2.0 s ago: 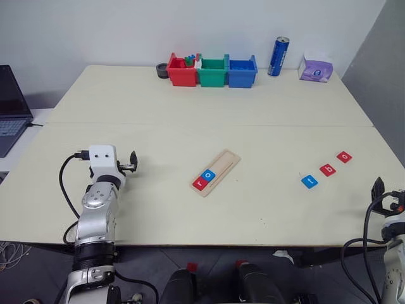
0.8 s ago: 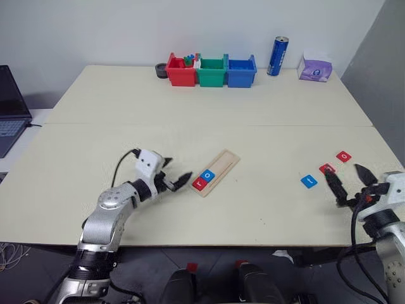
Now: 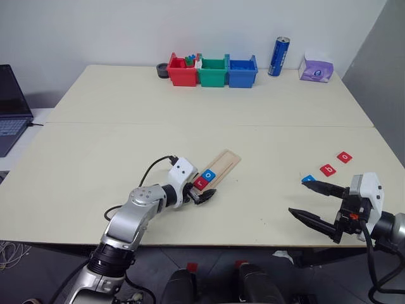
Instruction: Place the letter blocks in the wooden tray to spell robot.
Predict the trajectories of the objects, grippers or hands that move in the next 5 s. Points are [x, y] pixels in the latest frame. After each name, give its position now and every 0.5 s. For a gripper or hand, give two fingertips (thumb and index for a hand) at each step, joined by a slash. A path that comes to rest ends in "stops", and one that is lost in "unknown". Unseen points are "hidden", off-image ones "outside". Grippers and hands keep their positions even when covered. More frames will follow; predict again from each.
wooden tray: [215, 173] [215, 173] [215, 173] [214, 174] [234, 196] [243, 201] [252, 206] stops
red letter r block: [200, 184] [200, 184] [200, 183] [197, 183] [209, 196] [218, 199] [227, 202] stops
blue letter o block: [208, 175] [208, 175] [208, 175] [206, 176] [222, 194] [231, 199] [241, 203] stops
left gripper: [196, 172]/[216, 189] [199, 173]/[217, 187] [199, 174]/[215, 186] [197, 174]/[212, 188] [216, 186]/[220, 208] [226, 188]/[229, 214] [236, 191]/[237, 219] [235, 187]/[237, 214] [230, 178]/[232, 204] [224, 167]/[229, 194] [218, 169]/[222, 198]
right gripper: [288, 208]/[301, 183] [289, 215]/[298, 186] [287, 216]/[292, 184] [285, 214]/[290, 181] [293, 232]/[299, 199] [295, 235]/[301, 201] [297, 237]/[304, 203] [298, 234]/[306, 202] [300, 229]/[308, 197] [302, 216]/[315, 189] [302, 199]/[321, 182]

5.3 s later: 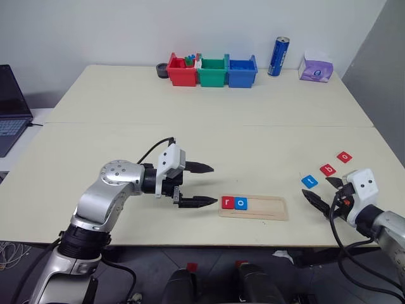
red letter b block: [327, 170] [327, 170] [329, 171] [328, 170] [329, 171] [328, 171] [328, 170] [329, 176] [333, 186] [325, 196] [321, 203]
blue letter t block: [309, 182] [309, 182] [310, 185] [314, 191] [305, 187] [303, 186] stops
left gripper: [215, 170]/[218, 200] [203, 177]/[205, 208] [199, 184]/[199, 216] [201, 188]/[199, 221] [206, 186]/[203, 218] [213, 182]/[212, 214] [221, 179]/[222, 210] [223, 179]/[225, 210] [222, 181]/[223, 212] [218, 182]/[219, 213] [214, 184]/[214, 215]
right gripper: [302, 189]/[325, 178] [296, 186]/[317, 176] [302, 187]/[317, 182] [307, 194]/[320, 188] [298, 190]/[312, 184] [304, 183]/[318, 176] [315, 176]/[330, 168] [322, 179]/[336, 172] [327, 189]/[340, 183] [319, 194]/[337, 184] [315, 194]/[339, 177]

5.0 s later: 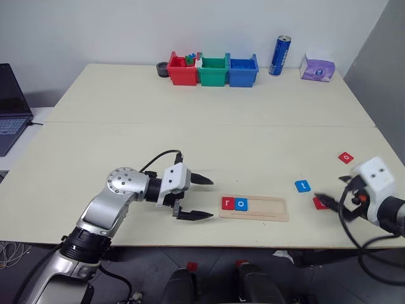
red letter b block: [321, 203] [321, 202] [320, 204] [311, 200] [266, 199] [255, 203] stops
left gripper: [214, 184]/[214, 215] [219, 186]/[219, 219] [222, 186]/[221, 219] [217, 187]/[216, 220] [215, 186]/[215, 219] [215, 186]/[215, 218] [216, 186]/[216, 217] [216, 185]/[216, 217] [215, 186]/[215, 218] [218, 183]/[219, 214] [226, 177]/[230, 209]
right gripper: [315, 194]/[339, 177] [316, 213]/[324, 188] [317, 212]/[319, 195] [308, 208]/[309, 193] [263, 207]/[264, 192] [252, 211]/[253, 196] [252, 210]/[253, 195] [252, 210]/[254, 185] [263, 200]/[264, 190] [303, 168]/[309, 162] [322, 160]/[332, 151]

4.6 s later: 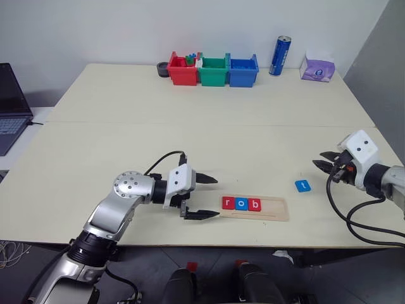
red letter o block: hidden hidden [343, 156] [342, 155] [341, 154] [338, 153] [335, 151] [325, 149] [317, 147] [318, 148] [313, 179]
blue letter t block: [302, 186] [302, 185] [301, 185] [301, 185] [300, 184] [299, 184] [297, 183] [296, 183] [295, 182] [297, 183] [300, 184]
left gripper: [218, 182]/[220, 213] [228, 176]/[233, 208] [238, 171]/[245, 202] [239, 172]/[246, 204] [235, 176]/[241, 208] [234, 176]/[241, 208] [234, 177]/[240, 208] [234, 174]/[240, 206] [234, 171]/[240, 203] [231, 167]/[237, 198] [234, 168]/[239, 199]
right gripper: [312, 161]/[320, 154] [325, 160]/[335, 150] [337, 158]/[350, 147] [336, 158]/[352, 148] [329, 158]/[347, 150] [326, 156]/[344, 150] [324, 154]/[342, 149] [315, 152]/[331, 148] [309, 150]/[323, 146] [312, 150]/[325, 147] [307, 181]/[321, 177]
human hand: outside outside [48, 147]/[71, 182] [55, 157]/[77, 188] [62, 171]/[82, 198] [52, 178]/[70, 203] [42, 186]/[59, 209] [21, 198]/[39, 219] [19, 204]/[36, 227] outside outside

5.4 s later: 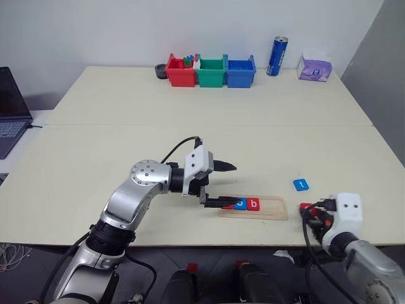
red letter o block: [308, 209] [304, 211] [304, 211] [304, 212] [292, 207] [275, 204] [268, 205] stops
left gripper: [237, 168]/[242, 200] [227, 174]/[230, 205] [215, 180]/[215, 212] [205, 185]/[204, 217] [202, 185]/[202, 216] [203, 185]/[203, 216] [206, 185]/[206, 217] stops
right gripper: [302, 212]/[315, 207] [297, 217]/[310, 205] [298, 220]/[309, 201] [298, 223]/[307, 201] [289, 215]/[293, 200] [272, 211]/[275, 196] [266, 217]/[267, 194] [262, 214]/[265, 188] [259, 218]/[261, 209] [264, 215]/[265, 210] [265, 213]/[266, 208]

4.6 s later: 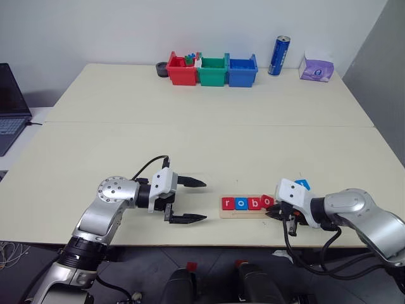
blue letter t block: [302, 185] [302, 185] [302, 185] [302, 185] [302, 185] [306, 193] [300, 202] [300, 204] [300, 204] [299, 203] [290, 205]
right gripper: [265, 214]/[266, 209] [265, 213]/[266, 208] [292, 185]/[297, 178] [292, 186]/[303, 178] [292, 187]/[308, 179] [299, 195]/[312, 190] [293, 201]/[308, 195] [295, 191]/[316, 176] [294, 212]/[302, 188] [295, 211]/[297, 195] [286, 211]/[287, 197]

